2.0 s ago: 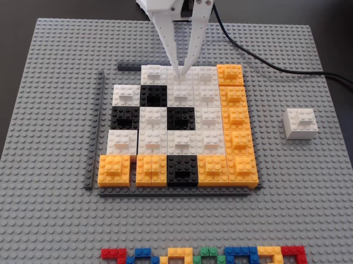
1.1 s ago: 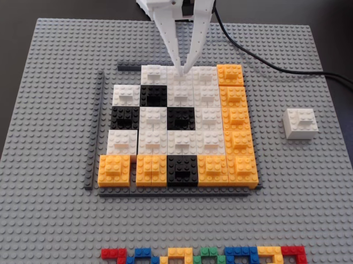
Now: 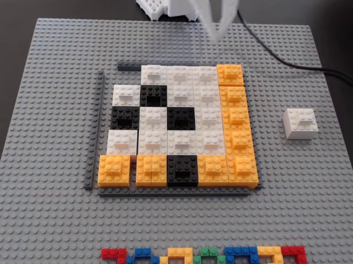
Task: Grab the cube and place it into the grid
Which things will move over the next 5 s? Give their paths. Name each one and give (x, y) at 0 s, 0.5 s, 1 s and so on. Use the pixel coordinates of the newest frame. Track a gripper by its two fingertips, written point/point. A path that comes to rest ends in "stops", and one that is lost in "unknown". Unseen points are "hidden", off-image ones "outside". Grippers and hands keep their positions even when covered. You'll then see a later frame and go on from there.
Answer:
white Lego cube: (300, 124) (300, 124) (300, 124) (300, 124) (300, 124) (300, 124) (300, 124) (300, 124) (299, 116) (269, 85) (218, 41)
white robot gripper: (214, 42)/(218, 40) (256, 32)/(259, 30) (302, 61)/(307, 57) (299, 83)/(317, 79) (296, 106)/(327, 101) (295, 112)/(325, 108) (294, 115)/(320, 112) (294, 118)/(315, 115) (293, 109)/(314, 107) (260, 75)/(283, 72) (208, 25)/(231, 23)

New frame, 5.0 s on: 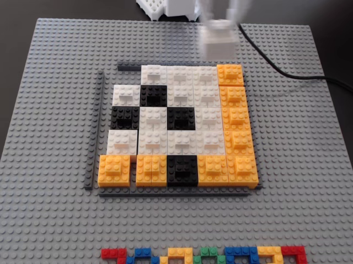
white Lego cube: (218, 41) (142, 34) (123, 45) (121, 60) (123, 68) (125, 72) (126, 74) stops
white robot gripper: (208, 25)/(231, 23) (132, 20)/(156, 21) (114, 34)/(133, 38) (112, 49)/(132, 52) (114, 57)/(134, 60) (116, 64)/(135, 66) (118, 68)/(136, 70) (117, 71)/(137, 74) (113, 73)/(142, 77) stops

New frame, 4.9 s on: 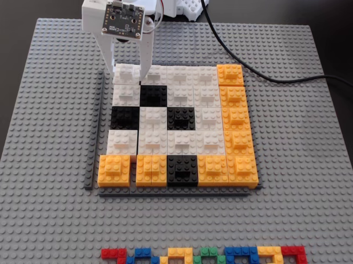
white robot gripper: (112, 75)/(142, 80) (114, 70)/(144, 75) (119, 48)/(131, 49) outside outside (181, 24)/(185, 20) (178, 56)/(182, 54) (176, 71)/(180, 69) (174, 74)/(179, 73) stops

